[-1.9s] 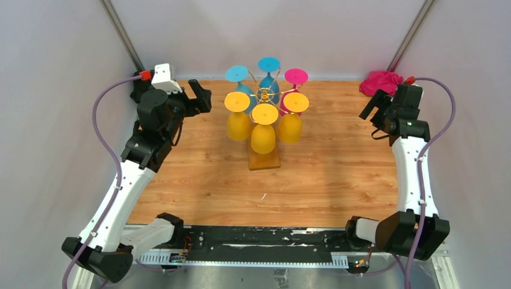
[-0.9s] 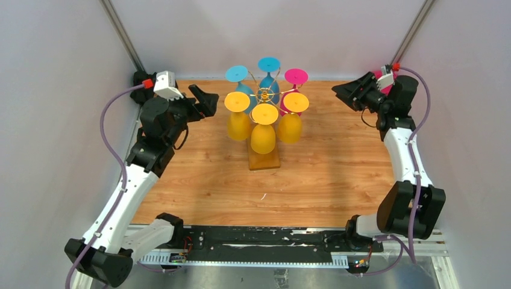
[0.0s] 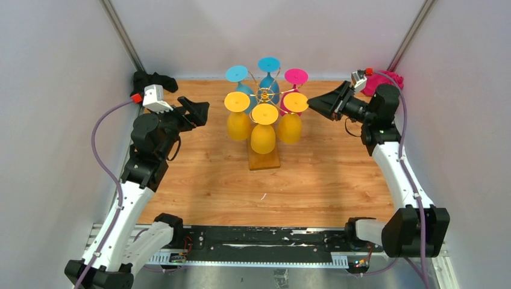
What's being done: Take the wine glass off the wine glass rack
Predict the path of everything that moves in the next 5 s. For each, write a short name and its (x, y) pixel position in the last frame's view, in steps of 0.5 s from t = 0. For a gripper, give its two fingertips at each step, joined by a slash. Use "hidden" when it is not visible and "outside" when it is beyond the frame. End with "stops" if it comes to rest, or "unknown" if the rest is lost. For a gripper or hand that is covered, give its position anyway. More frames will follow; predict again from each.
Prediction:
yellow wine glass: (291, 122) (285, 120) (288, 120) (288, 118) (287, 117) (289, 119) (290, 121) (290, 123) (287, 121) (286, 114) (293, 107)
robot's right gripper: (308, 101)/(309, 105) (301, 102)/(302, 105) (303, 102)/(303, 104) (302, 100)/(302, 100) (303, 102)/(303, 102) (301, 101)/(301, 101) (302, 105)/(302, 105) (304, 112)/(304, 112) (297, 111)/(297, 111) (296, 100)/(296, 100) (303, 92)/(303, 92)

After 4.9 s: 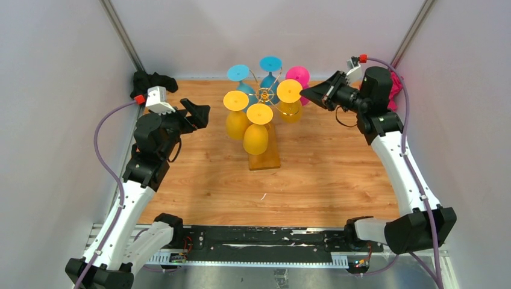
yellow wine glass: (290, 106) (303, 110) (327, 102) (338, 87) (303, 58) (283, 61) (260, 75) (240, 83) (223, 79) (185, 65) (174, 87)
pink wine glass: (297, 90) (288, 97) stops
robot's left gripper: (186, 110)/(208, 105) (186, 110)/(208, 105) (189, 111)/(210, 106) (182, 82)/(205, 81) (223, 77)/(232, 95) (243, 73)/(231, 91) (242, 70)/(228, 87) (225, 92)/(220, 99) (222, 90)/(221, 91) (157, 37)/(159, 37) (191, 103)/(192, 103)
robot's right gripper: (301, 92)/(301, 92) (312, 97)/(312, 97) (324, 112)/(324, 112) (356, 91)/(356, 91) (329, 60)/(329, 60) (324, 63)/(324, 63) (300, 77)/(300, 77) (279, 79)/(279, 79) (281, 84)/(276, 84) (312, 92)/(322, 88) (310, 104)/(327, 106)

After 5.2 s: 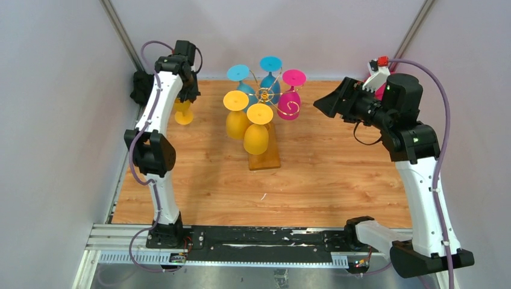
robot's left gripper: (190, 102)/(191, 102) (190, 105)/(191, 104) (181, 101)/(193, 99) (166, 72)/(181, 68) (188, 84)/(200, 81) (187, 83)/(198, 82) (189, 87)/(201, 85) stops
robot's right gripper: (315, 103)/(331, 106) (313, 100)/(327, 105) (320, 109)/(335, 109) (314, 109)/(325, 112) (306, 81)/(312, 87) (302, 72)/(305, 77) (302, 73)/(302, 73) (301, 72)/(301, 72) (308, 72)/(308, 72) (310, 73)/(310, 73) (301, 77)/(301, 77)

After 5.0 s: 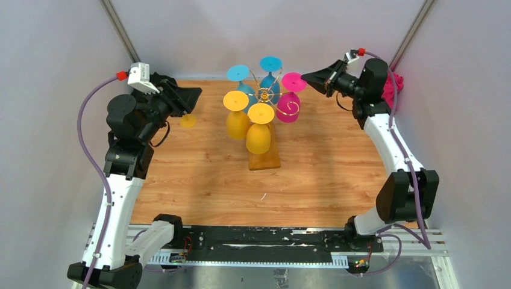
pink wine glass: (289, 101) (286, 95) (309, 82) (333, 70) (318, 67) (279, 70) (261, 73) (249, 77) (197, 44) hidden (176, 123)
robot's left gripper: (189, 89)/(200, 88) (188, 91)/(200, 90) (187, 92)/(199, 91) (216, 82)/(226, 85) (234, 61)/(228, 74) (248, 70)/(236, 83) (252, 78)/(242, 88) (241, 87)/(239, 89) (213, 58)/(214, 58) (171, 92)/(173, 92) (185, 131)/(187, 131)
robot's right gripper: (301, 77)/(301, 77) (292, 70)/(292, 70) (323, 58)/(323, 58) (363, 53)/(363, 53) (368, 48)/(368, 48) (310, 51)/(310, 51) (295, 51)/(295, 51) (294, 58)/(294, 58) (312, 67)/(305, 68) (321, 76)/(327, 77) (320, 84)/(328, 89)

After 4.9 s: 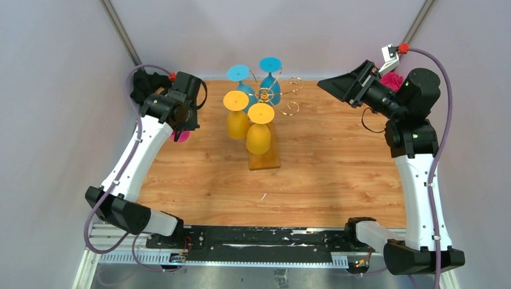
pink wine glass: (174, 121) (183, 128) (180, 131) stops
robot's left gripper: (186, 127)/(188, 127) (191, 131)/(193, 130) (186, 133)/(188, 132) (177, 134)/(189, 132) (166, 105)/(179, 102) (192, 87)/(203, 85) (201, 86)/(210, 86) (198, 90)/(209, 89) stops
robot's right gripper: (319, 82)/(327, 86) (321, 87)/(330, 92) (320, 88)/(328, 94) (319, 90)/(327, 97) (317, 95)/(322, 100) (286, 111)/(288, 112) (283, 62)/(287, 65) (285, 56)/(287, 59) (283, 54)/(285, 57) (278, 59)/(280, 62) (275, 62)/(276, 63)

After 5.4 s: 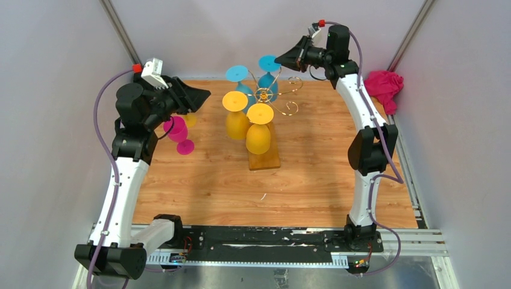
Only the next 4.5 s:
blue wine glass: (268, 82) (272, 78) (275, 77) (271, 84) (264, 81) (281, 76) (324, 72) (324, 54) (285, 56) (256, 63)
robot's left gripper: (198, 92)/(210, 91) (198, 92)/(210, 91) (199, 93)/(210, 92) (200, 95)/(211, 93) (200, 95)/(211, 93) (200, 96)/(211, 95) (204, 94)/(215, 92) (219, 70)/(229, 74) (237, 67)/(231, 79) (236, 71)/(228, 84)
robot's right gripper: (275, 61)/(275, 61) (280, 59)/(280, 59) (284, 57)/(284, 57) (282, 63)/(282, 63) (269, 61)/(269, 61) (274, 52)/(274, 52) (335, 54)/(335, 54) (356, 42)/(356, 42) (312, 44)/(312, 44) (292, 50)/(292, 50)

